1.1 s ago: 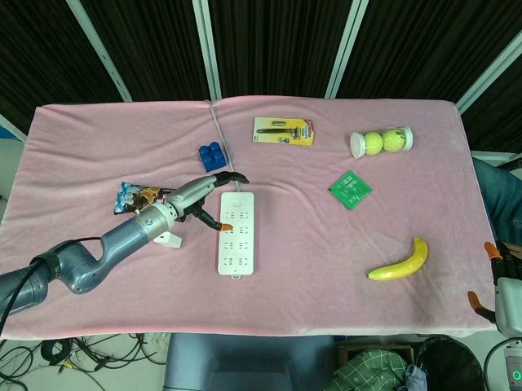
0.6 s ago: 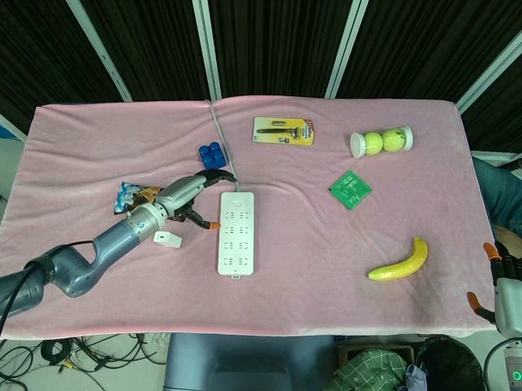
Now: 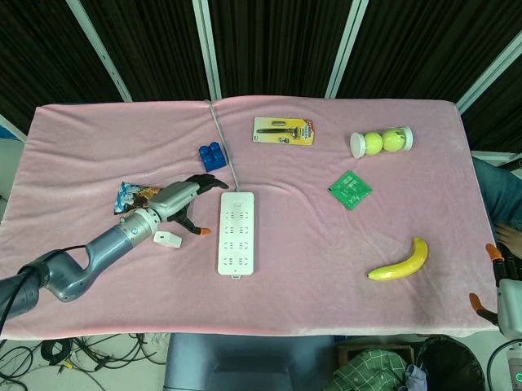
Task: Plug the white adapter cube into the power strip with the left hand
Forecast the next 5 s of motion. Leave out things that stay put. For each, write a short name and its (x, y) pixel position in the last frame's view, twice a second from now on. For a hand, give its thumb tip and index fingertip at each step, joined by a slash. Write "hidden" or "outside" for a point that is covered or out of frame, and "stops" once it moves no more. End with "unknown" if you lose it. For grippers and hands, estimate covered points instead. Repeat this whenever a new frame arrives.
white adapter cube: (167, 239) (167, 239) (167, 239) (167, 239) (167, 239) (167, 239) (168, 238) (169, 234) (179, 213) (214, 193) (224, 199)
left robot hand: (210, 231)/(228, 188) (175, 242)/(192, 203) (154, 249)/(160, 219) (160, 248)/(166, 224) (163, 249)/(169, 229) (164, 248)/(170, 231) (165, 245)/(170, 230) (166, 240)/(171, 226) (176, 218)/(184, 206) (214, 199)/(220, 185) (223, 207)/(231, 191)

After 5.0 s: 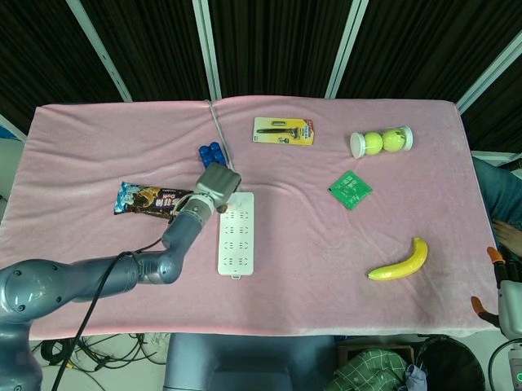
white adapter cube: (224, 199) (226, 202) (224, 204) (223, 206) hidden hidden hidden hidden hidden hidden (228, 212)
left robot hand: (223, 207)/(231, 191) (225, 210)/(232, 194) (223, 213)/(231, 196) (223, 213)/(230, 198) (224, 214)/(231, 198) (225, 215)/(233, 199) (226, 217)/(233, 201) (227, 220)/(235, 204) (229, 221)/(236, 204) (229, 228)/(246, 192) (213, 229)/(234, 177)

